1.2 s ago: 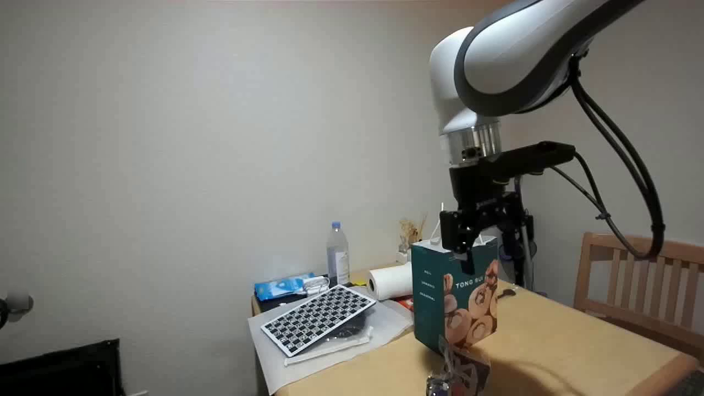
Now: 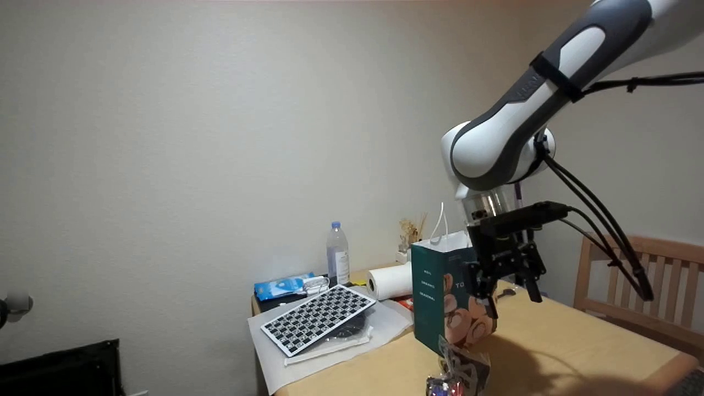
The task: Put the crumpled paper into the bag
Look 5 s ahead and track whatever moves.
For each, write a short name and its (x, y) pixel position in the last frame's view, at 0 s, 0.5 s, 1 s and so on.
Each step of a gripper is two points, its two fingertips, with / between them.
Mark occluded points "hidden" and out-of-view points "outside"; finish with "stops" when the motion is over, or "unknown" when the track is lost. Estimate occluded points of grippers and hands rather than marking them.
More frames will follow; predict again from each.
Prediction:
crumpled printed paper: (459, 373) (459, 373) (459, 373) (457, 373) (444, 370) (429, 366) stops
gripper: (536, 302)/(496, 317) (531, 306)/(490, 320) (507, 344)/(466, 359) (503, 349)/(462, 363) (474, 365)/(433, 367) (457, 361)/(425, 358) (442, 362)/(430, 361) (434, 359)/(431, 359) (443, 357)/(426, 357) (438, 346)/(404, 342) (442, 360)/(410, 355)

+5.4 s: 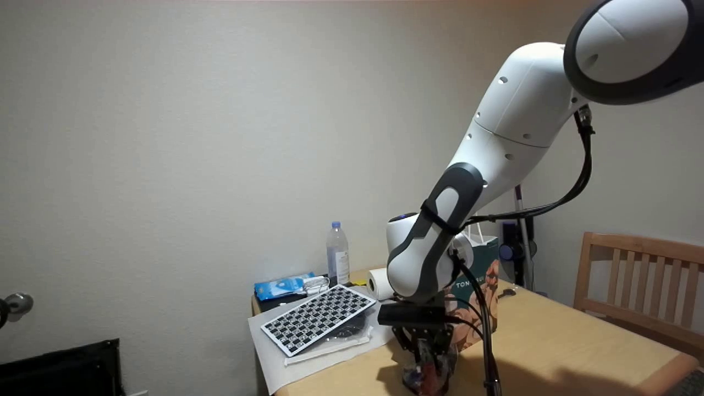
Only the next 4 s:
crumpled printed paper: (428, 370) (417, 360) (409, 318) (427, 273) (436, 259) (441, 225) (451, 239) (458, 249) hidden
gripper: (438, 367)/(420, 365) (416, 349)/(415, 349) (407, 304)/(407, 304) (428, 253)/(427, 253) (433, 247)/(433, 247) (443, 203)/(442, 203) (458, 213)/(458, 213) (456, 247)/(453, 246) (455, 241)/(436, 236)

